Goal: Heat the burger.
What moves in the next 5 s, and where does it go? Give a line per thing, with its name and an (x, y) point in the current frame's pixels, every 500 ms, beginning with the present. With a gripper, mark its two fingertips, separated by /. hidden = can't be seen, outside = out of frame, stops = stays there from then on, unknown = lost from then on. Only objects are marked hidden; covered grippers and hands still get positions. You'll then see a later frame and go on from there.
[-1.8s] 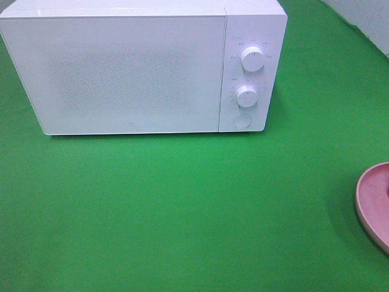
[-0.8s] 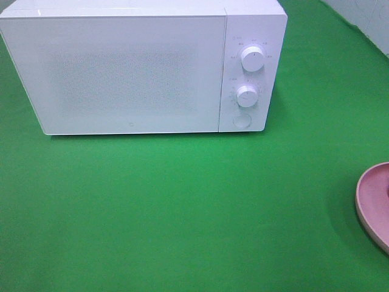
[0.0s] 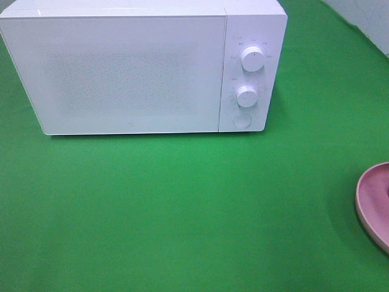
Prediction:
black robot gripper: outside outside outside (309, 94)/(312, 90) (280, 113)/(285, 110) (273, 126)/(277, 123) (284, 124)/(289, 123) (294, 130)/(294, 134) (279, 146)/(279, 150) (253, 137)/(253, 141) (247, 128)/(247, 132)

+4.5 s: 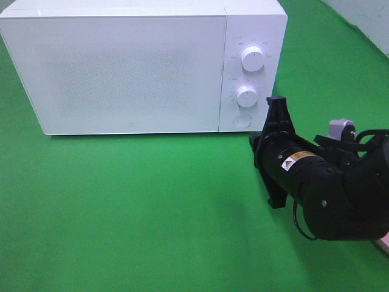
white microwave door: (122, 75) (122, 75) (122, 75) (122, 75) (122, 75) (120, 82) (98, 109) (62, 139) (45, 150) stops
black robot gripper: (253, 137)/(253, 141) (247, 128)/(247, 132) (244, 120)/(244, 123) (238, 119)/(238, 122) (239, 118)/(239, 122) (239, 118)/(239, 122) (238, 119)/(238, 122) (239, 118)/(239, 121) (239, 134)/(240, 137) (242, 149)/(243, 152) (273, 161)/(278, 162)

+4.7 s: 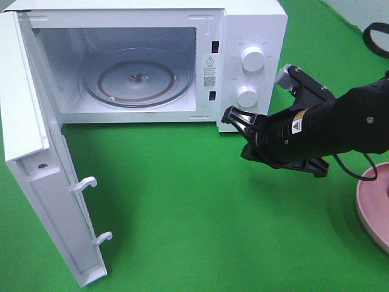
black robot gripper: (243, 152)/(245, 155) (292, 167)/(299, 166) (341, 181)/(354, 177) (344, 184)/(369, 180) (336, 209)/(367, 200) (335, 228)/(367, 212) (329, 229)/(380, 214) (359, 229)/(378, 220) (374, 230)/(383, 222) (384, 230)/(388, 223) (388, 220)/(388, 214)

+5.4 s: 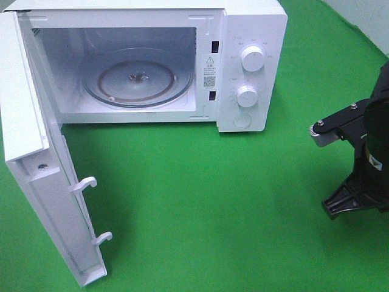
pink plate: hidden hidden (388, 200) (374, 192) (347, 184) (321, 175) (292, 171) (262, 170) (244, 169) (237, 165) (239, 159)
burger: hidden hidden (388, 170) (371, 164) (335, 151) (300, 140) (265, 139) (232, 144) (213, 144) (207, 142) (208, 139)
black robot gripper: (387, 211)/(388, 204) (388, 230)/(388, 223) (388, 238)/(388, 230) (375, 240)/(377, 232) (355, 233)/(356, 225) (336, 224)/(337, 216) (314, 219)/(316, 211) (291, 218)/(293, 211) (277, 219)/(279, 212) (275, 212)/(278, 205) (282, 199)/(284, 192)

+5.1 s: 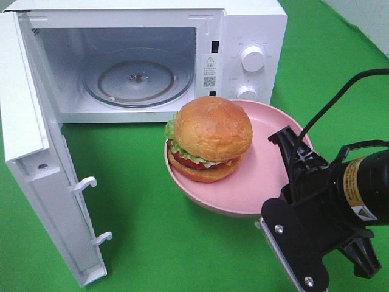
pink plate: (239, 158) (237, 163) (237, 166) (230, 159) (212, 147) (187, 138) (171, 125) (162, 123) (151, 111) (139, 92) (137, 86)
burger: (208, 139) (208, 146) (208, 149) (203, 143) (188, 130) (163, 122) (148, 109) (138, 108) (129, 95) (119, 75) (118, 69)
black robot gripper: (283, 196)/(286, 189) (286, 199)/(289, 192) (288, 197)/(291, 190) (282, 187)/(285, 181) (262, 170)/(265, 164) (233, 160)/(236, 154) (213, 145)/(216, 139) (196, 142)/(199, 136) (177, 126)/(179, 120) (165, 106)/(168, 100) (157, 100)/(159, 95)

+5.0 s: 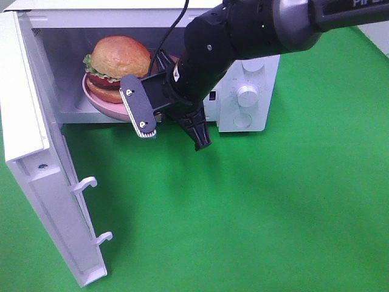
pink plate: (137, 86) (136, 82) (131, 76) (130, 73) (141, 75) stops
burger: (118, 69) (119, 65) (115, 60) (115, 58) (125, 59) stops
black robot gripper: (157, 100)/(159, 95) (151, 96)/(152, 91) (142, 90)/(144, 85) (138, 87)/(140, 82) (147, 87)/(149, 82) (147, 91)/(149, 77) (150, 108)/(152, 64) (161, 118)/(160, 64) (172, 122)/(171, 61) (188, 131)/(190, 67) (210, 155)/(218, 90)

